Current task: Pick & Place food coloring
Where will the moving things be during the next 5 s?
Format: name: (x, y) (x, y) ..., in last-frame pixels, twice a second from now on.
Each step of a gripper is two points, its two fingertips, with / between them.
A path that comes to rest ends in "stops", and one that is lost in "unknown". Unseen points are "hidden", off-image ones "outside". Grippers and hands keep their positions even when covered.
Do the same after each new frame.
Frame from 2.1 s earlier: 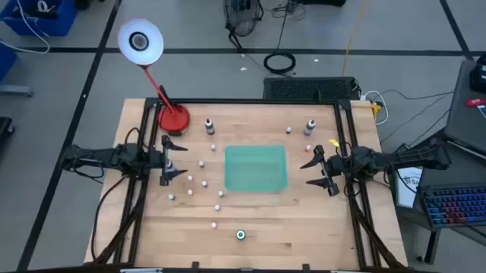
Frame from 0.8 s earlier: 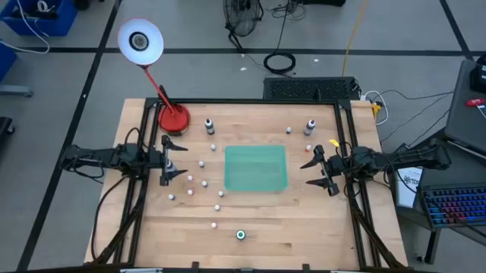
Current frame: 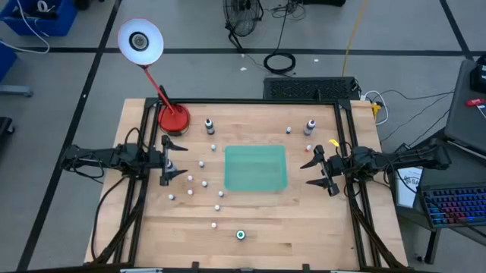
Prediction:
robot's right gripper: (305, 181)/(301, 168) (305, 181)/(301, 168) (305, 181)/(301, 168) (305, 181)/(301, 168) (305, 181)/(301, 168) (305, 181)/(301, 168) (305, 181)/(301, 168) (306, 179)/(301, 168) (306, 171)/(301, 162) (311, 139)/(320, 134) (305, 147)/(315, 141)

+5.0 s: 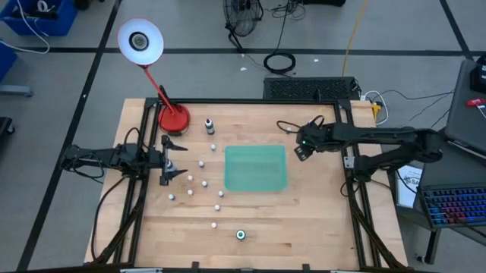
robot's right gripper: (305, 147)/(315, 141) (304, 147)/(314, 141) (303, 150)/(313, 145) (303, 149)/(310, 145) (302, 148)/(304, 146) (280, 139)/(282, 137) (252, 169)/(253, 167) (255, 177)/(256, 174) (256, 178)/(258, 172) (262, 158)/(265, 151) (283, 124)/(290, 115)

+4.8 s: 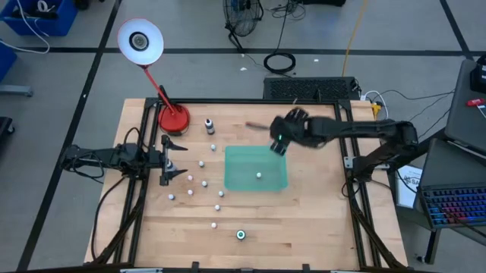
robot's right gripper: (278, 131)/(283, 123) (284, 127)/(292, 119) (283, 133)/(290, 126) (285, 132)/(291, 126) (284, 134)/(290, 127) (286, 132)/(288, 129) (285, 129)/(286, 128) (268, 130)/(269, 129) (258, 158)/(258, 156) (259, 168)/(259, 167) (259, 169)/(261, 163)

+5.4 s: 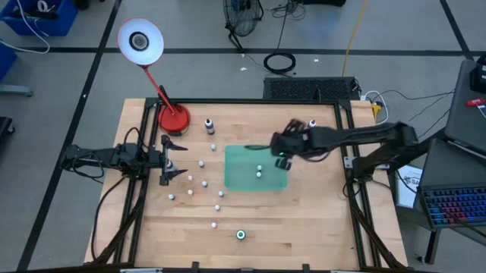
large purple food coloring bottle: (310, 127) hidden hidden hidden hidden (297, 129) (278, 138) hidden hidden hidden (279, 152)
robot's right gripper: (280, 145)/(282, 139) (308, 120)/(319, 111) (311, 123)/(322, 116) (307, 131)/(317, 125) (307, 129)/(315, 124) (301, 126)/(306, 122) (272, 132)/(275, 126) (273, 159)/(275, 153) (278, 153)/(280, 148) (277, 156)/(283, 145) (269, 161)/(275, 150)

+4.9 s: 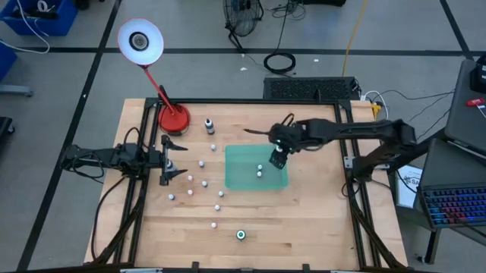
large green food coloring bottle: (241, 235) (241, 235) (241, 235) (239, 238) (238, 240) (238, 240) (239, 240) (239, 240) (250, 219) (273, 184) (283, 171)
robot's right gripper: (274, 155)/(281, 144) (261, 215)/(257, 200) (253, 232)/(247, 217) (249, 246)/(242, 232) (244, 248)/(237, 233) (240, 250)/(233, 235) (239, 250)/(232, 236) (238, 249)/(232, 237) (242, 227)/(239, 220) (279, 167)/(281, 160) (280, 173)/(281, 166)

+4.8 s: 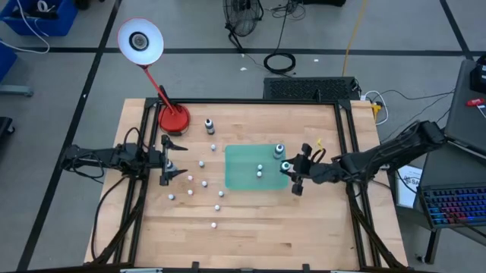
large green food coloring bottle: (285, 168) (280, 176) (279, 179) stops
robot's right gripper: (280, 169)/(282, 162) (276, 178)/(278, 171) (275, 182)/(277, 175) (277, 179)/(280, 164) (332, 173)/(320, 157) (329, 178)/(320, 162) (318, 180)/(312, 163) (309, 179)/(306, 162) (311, 186)/(306, 169) stops

